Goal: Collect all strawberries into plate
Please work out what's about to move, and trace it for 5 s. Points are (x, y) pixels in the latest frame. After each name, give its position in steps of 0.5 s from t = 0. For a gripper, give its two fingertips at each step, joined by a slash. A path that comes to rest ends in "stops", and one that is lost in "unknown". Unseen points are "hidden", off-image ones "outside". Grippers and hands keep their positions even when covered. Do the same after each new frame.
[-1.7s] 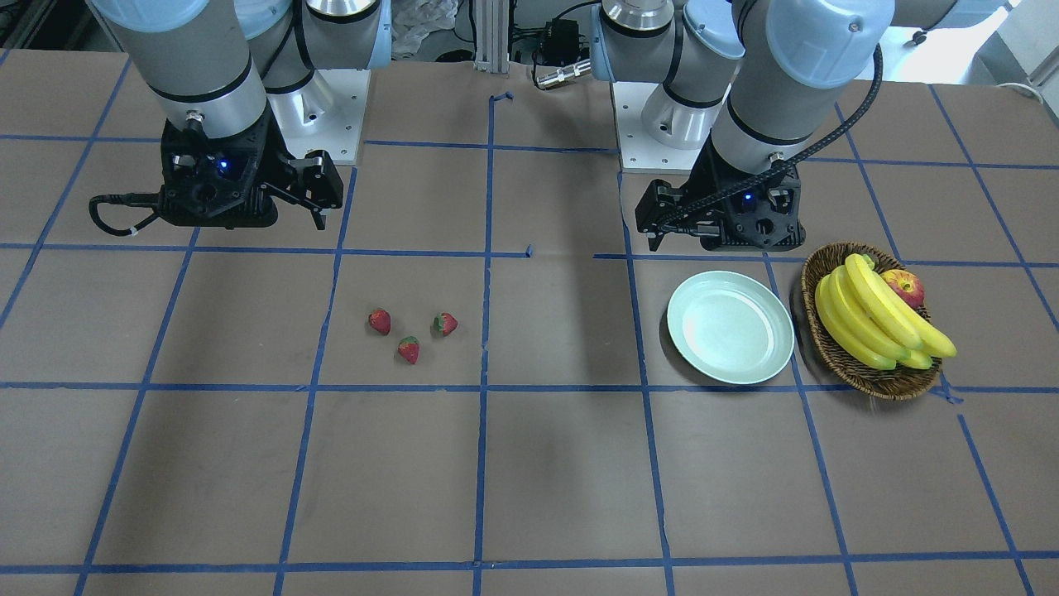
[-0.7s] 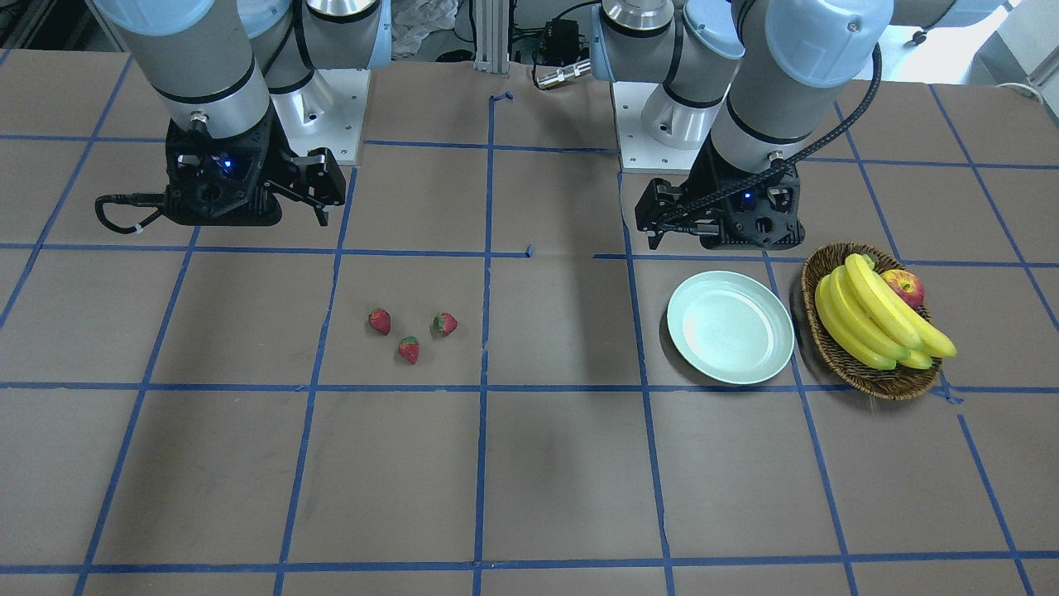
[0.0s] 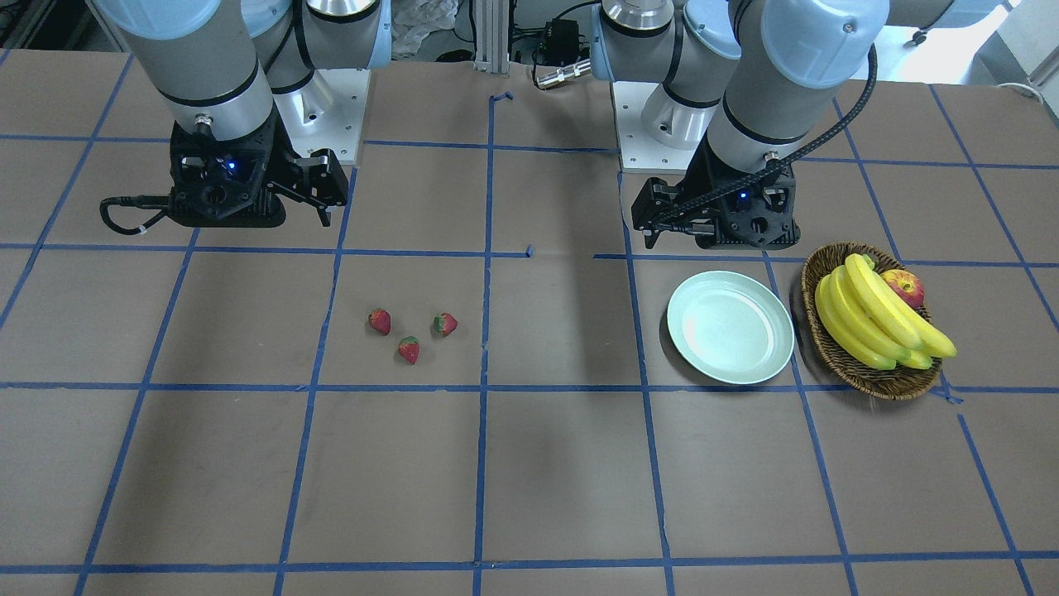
red strawberry: (379, 321) (379, 321) (379, 321) hidden hidden (379, 321) hidden hidden hidden (506, 318) (517, 329)
robot's left gripper: (721, 243)/(650, 244) (716, 243)/(645, 244) (708, 245)/(640, 246) (707, 248)/(639, 249) (706, 249)/(639, 249) (707, 249)/(639, 249) (712, 250)/(644, 250) (755, 259)/(686, 261) (780, 267)/(712, 272) stops
robot's right gripper: (326, 221)/(244, 220) (356, 233)/(278, 239) (395, 269)/(331, 290) (409, 292)/(355, 317) (411, 305)/(359, 332) (401, 312)/(371, 327) (386, 320)/(368, 329) (385, 333)/(364, 343) (460, 319)/(440, 329) (513, 314)/(495, 324) (530, 326)/(513, 337)

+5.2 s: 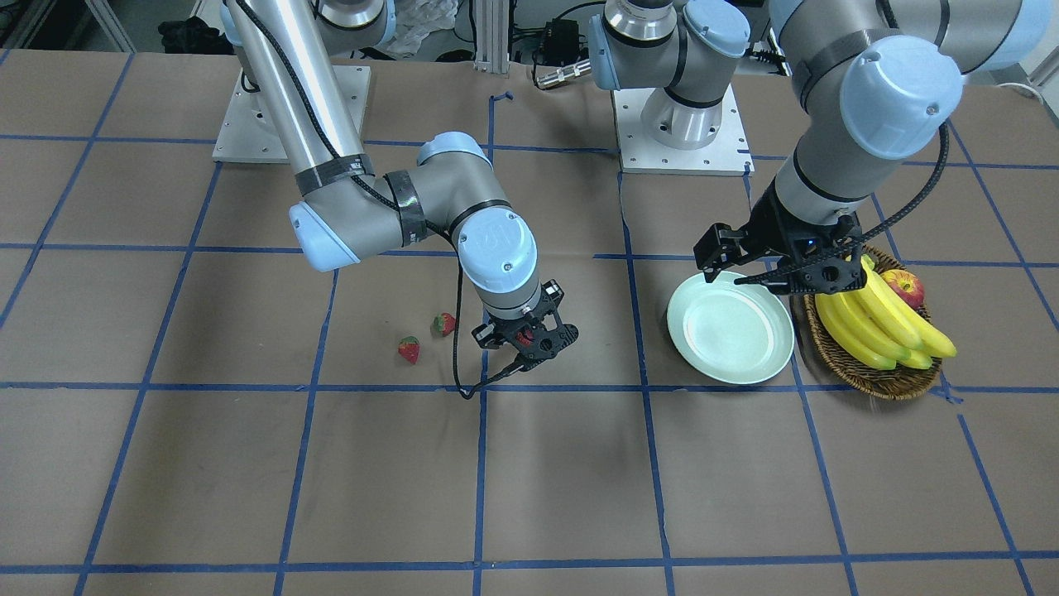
robot's right gripper: (536, 325)/(514, 339) (541, 305)/(489, 335) (461, 327)/(399, 352) (436, 338)/(375, 358) (426, 339)/(372, 356) (427, 331)/(379, 346) (424, 340)/(383, 353) (419, 343)/(391, 352) (414, 355)/(394, 361) (466, 347)/(446, 354) (546, 322)/(527, 330)

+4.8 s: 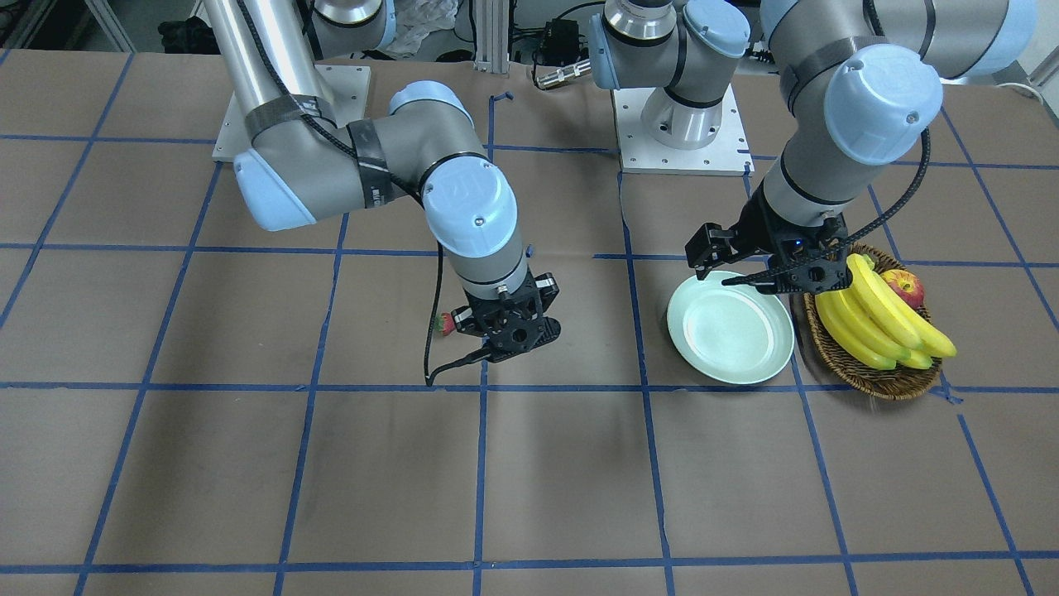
robot's right gripper: (523, 326)/(503, 334) (568, 322)/(550, 330) (576, 323)/(555, 333) (588, 312)/(544, 335) (544, 305)/(487, 329) (474, 300)/(419, 328) (461, 299)/(410, 325) (470, 300)/(423, 326) (463, 315)/(433, 331) (455, 326)/(436, 335) (471, 336)/(450, 346)

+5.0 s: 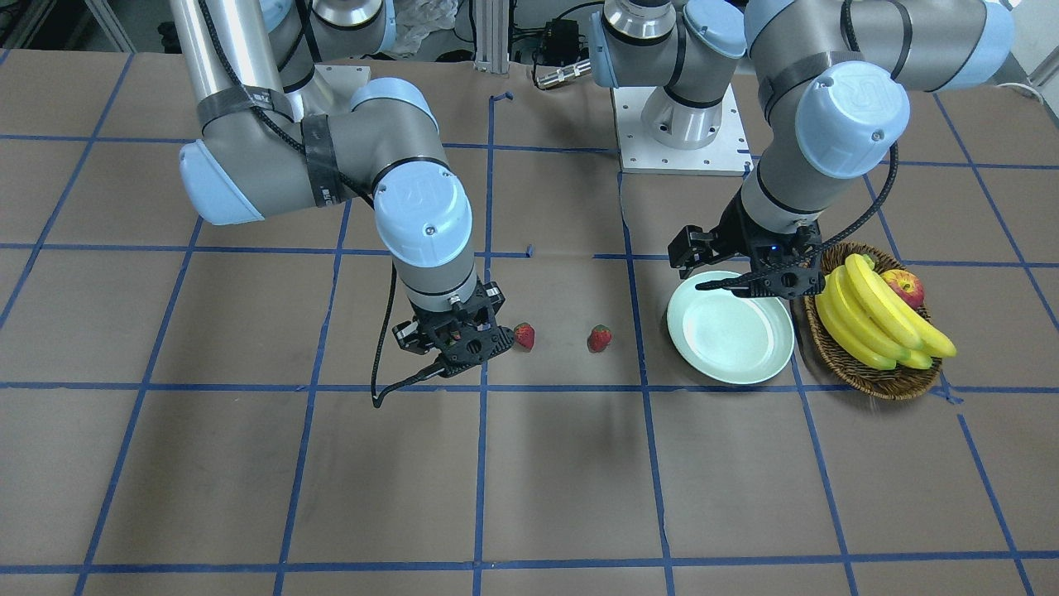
robot's left gripper: (749, 269)/(684, 273) (749, 270)/(684, 273) (748, 270)/(683, 274) (745, 270)/(680, 274) (742, 271)/(678, 274) (740, 276)/(676, 280) (714, 298)/(651, 299) (673, 330)/(612, 327) (642, 343)/(587, 336) (631, 346)/(582, 334) (623, 339)/(583, 328)
robot's right gripper: (467, 337)/(446, 347) (532, 324)/(511, 333) (567, 326)/(548, 336) (568, 328)/(550, 338) (586, 313)/(536, 341) (513, 291)/(450, 314) (404, 261)/(329, 273) (347, 244)/(265, 250) (314, 250)/(232, 251) stops

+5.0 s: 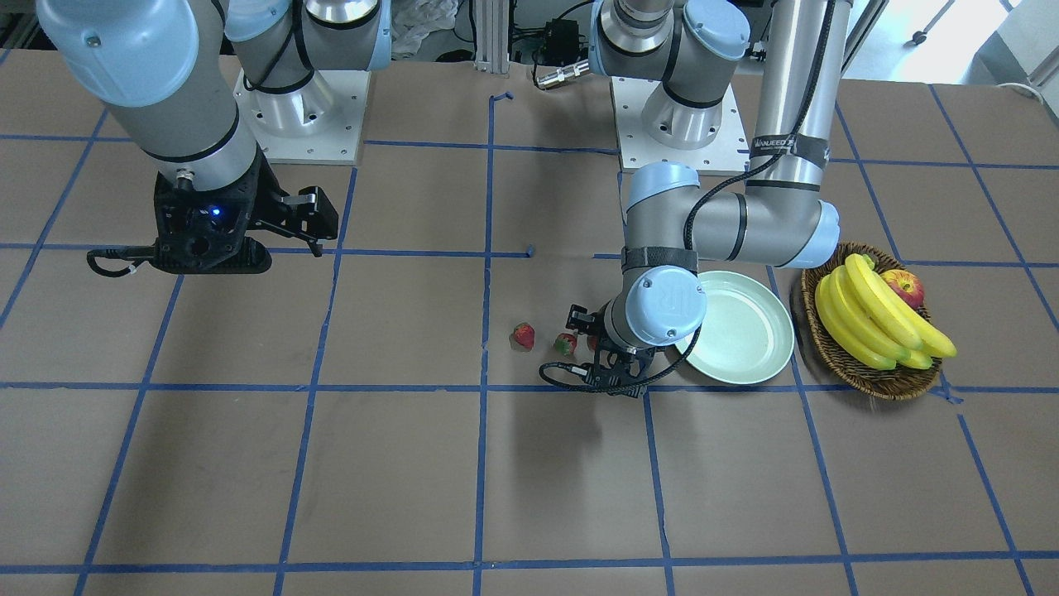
red strawberry: (599, 338) hidden hidden hidden hidden hidden hidden (755, 308) stops
robot's left gripper: (624, 340)/(583, 328) (611, 334)/(593, 330) (650, 328)/(630, 323) (749, 316)/(729, 310) (755, 325)/(736, 319) (772, 335)/(718, 317) (704, 337)/(645, 326) (624, 340)/(571, 333) (592, 339)/(546, 332) (575, 342)/(551, 338) (588, 346)/(568, 343)

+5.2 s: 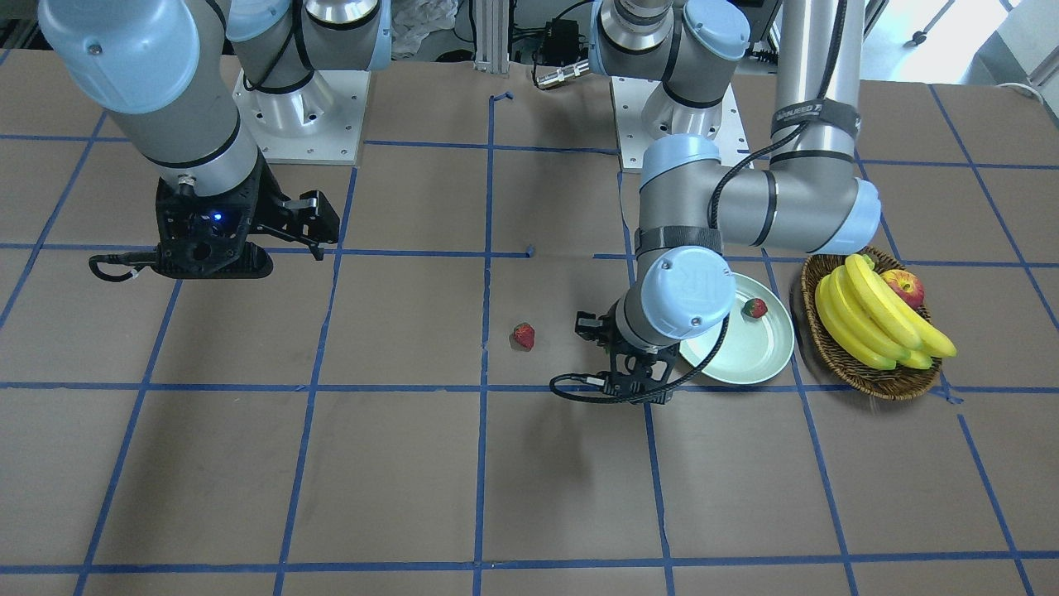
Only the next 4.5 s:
red strawberry: (523, 336) (523, 336) (523, 336) (523, 336) (523, 336) (523, 336) (531, 338) (542, 341) (576, 344) (649, 348)
robot's left gripper: (624, 343)/(603, 339) (722, 335)/(702, 330) (746, 327)/(716, 319) (735, 337)/(679, 326) (641, 330)/(585, 332) (569, 316)/(517, 325) (553, 325)/(505, 336) (537, 328)/(517, 333) (572, 338)/(553, 341) (671, 336)/(650, 337)

